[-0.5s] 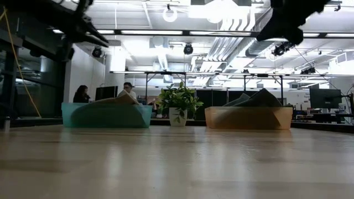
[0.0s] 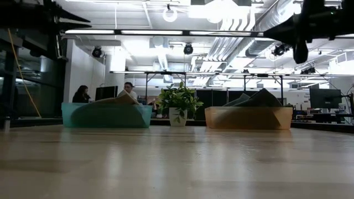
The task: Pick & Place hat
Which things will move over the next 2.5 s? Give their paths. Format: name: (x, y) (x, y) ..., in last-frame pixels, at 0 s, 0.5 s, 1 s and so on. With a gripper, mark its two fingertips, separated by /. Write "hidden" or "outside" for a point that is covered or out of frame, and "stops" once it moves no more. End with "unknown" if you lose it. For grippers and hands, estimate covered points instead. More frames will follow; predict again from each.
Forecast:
robot's left gripper: (92, 23)/(92, 23) (96, 35)/(96, 35) (97, 41)/(97, 41) (97, 55)/(97, 55) (96, 59)/(96, 59) (96, 59)/(96, 59)
robot's right gripper: (262, 33)/(262, 33) (271, 41)/(271, 41) (271, 52)/(271, 52) (272, 60)/(272, 60) stops

